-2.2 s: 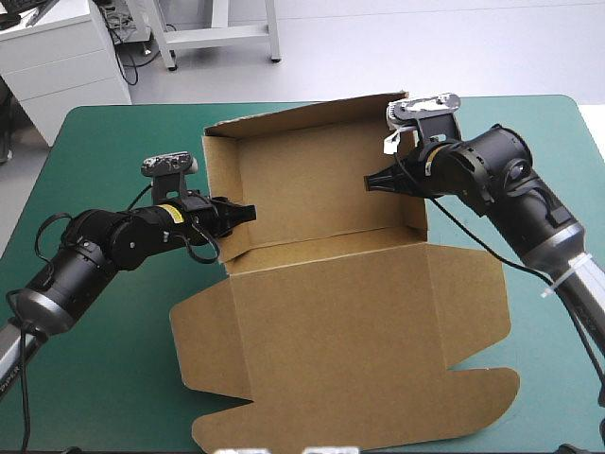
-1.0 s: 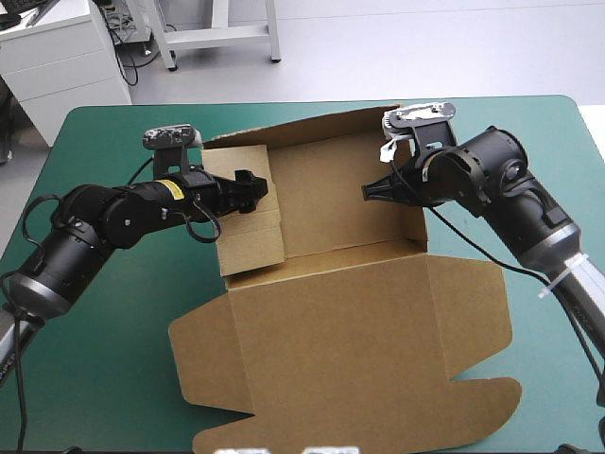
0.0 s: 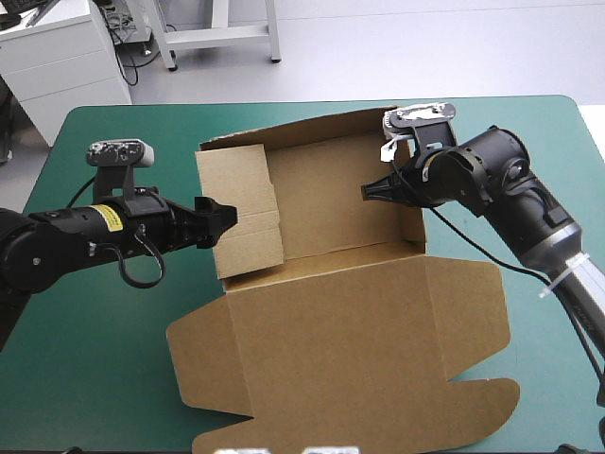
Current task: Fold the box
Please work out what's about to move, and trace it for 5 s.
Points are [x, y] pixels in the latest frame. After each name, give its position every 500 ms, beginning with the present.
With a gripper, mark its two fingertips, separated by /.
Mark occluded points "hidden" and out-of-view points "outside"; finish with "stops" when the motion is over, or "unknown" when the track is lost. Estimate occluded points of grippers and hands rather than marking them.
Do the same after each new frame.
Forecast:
brown cardboard box: [337, 297] [338, 298] [339, 299] [341, 300] [344, 302] [341, 309] [342, 314] [345, 317] stops
left gripper: [203, 201]/[210, 244] [219, 198]/[226, 238] [235, 195]/[242, 231] [241, 195]/[247, 228] [234, 208]/[238, 219] [244, 205]/[249, 209] [248, 202]/[261, 208] [249, 202]/[272, 211] [245, 194]/[276, 205] [211, 140]/[240, 143] [208, 178]/[233, 202]
right gripper: [400, 198]/[406, 197] [401, 198]/[407, 197] [401, 199]/[408, 198] [402, 200]/[409, 199] [405, 201]/[412, 200] [411, 205]/[418, 204] [405, 210]/[424, 209] [395, 216]/[429, 214] [387, 215]/[436, 212] [400, 182]/[450, 177] [412, 200]/[452, 191]

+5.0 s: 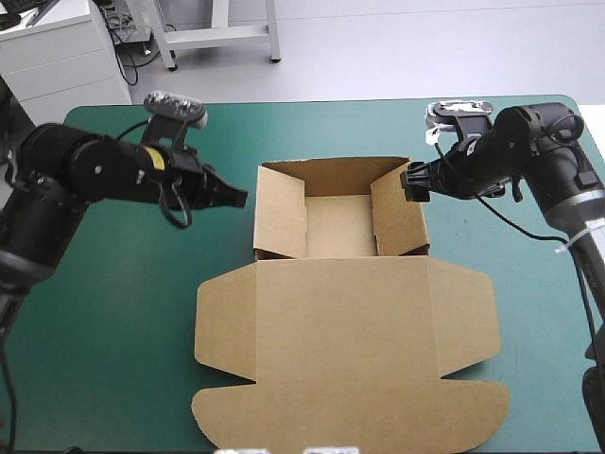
brown cardboard box: [347, 320] [347, 320] [347, 320] [347, 320] [397, 295] [459, 264] [532, 251] [541, 252] stops
left gripper: [208, 180]/[233, 204] [175, 303]/[185, 340] [162, 334]/[174, 382] [160, 340]/[171, 389] [159, 338]/[171, 389] [158, 337]/[170, 388] [158, 337]/[170, 388] [157, 341]/[169, 391] [157, 342]/[169, 392] [158, 342]/[168, 399] [158, 344]/[166, 410]
right gripper: [412, 201]/[452, 192] [398, 200]/[445, 196] [391, 215]/[439, 213] [396, 225]/[433, 224] [452, 200]/[475, 199] [522, 165]/[528, 165] [602, 186]/[602, 187] outside outside outside [481, 341]/[509, 286]

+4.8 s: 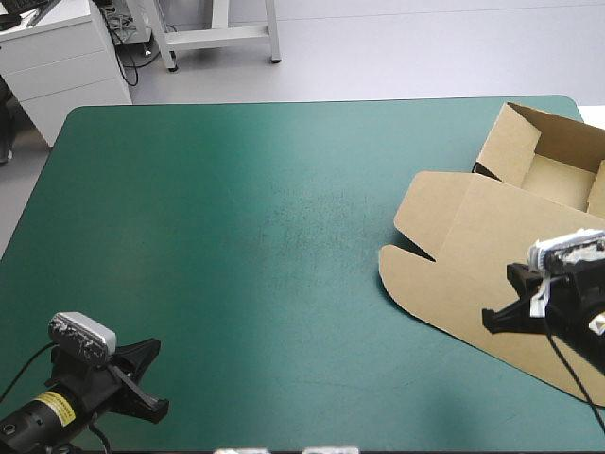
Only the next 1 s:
left gripper: [159, 341]/[167, 403] [156, 348]/[163, 420] [157, 351]/[163, 425]
right gripper: [485, 316]/[511, 267] [476, 378]/[505, 315] [471, 400]/[502, 334]

